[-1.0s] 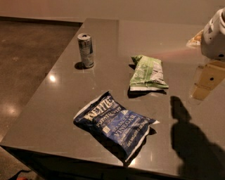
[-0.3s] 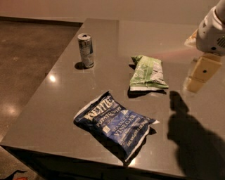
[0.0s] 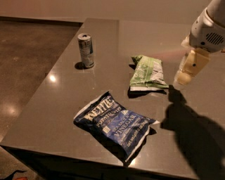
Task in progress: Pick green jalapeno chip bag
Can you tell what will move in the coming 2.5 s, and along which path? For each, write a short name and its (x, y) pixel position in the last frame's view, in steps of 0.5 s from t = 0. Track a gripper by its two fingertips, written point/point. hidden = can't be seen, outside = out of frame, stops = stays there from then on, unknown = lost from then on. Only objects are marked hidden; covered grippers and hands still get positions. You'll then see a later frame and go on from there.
robot gripper: (178, 88)/(182, 44) (158, 78)/(179, 48) (145, 73)/(173, 51) (135, 71)/(168, 56) (128, 71)/(162, 61) (135, 70)/(152, 65)

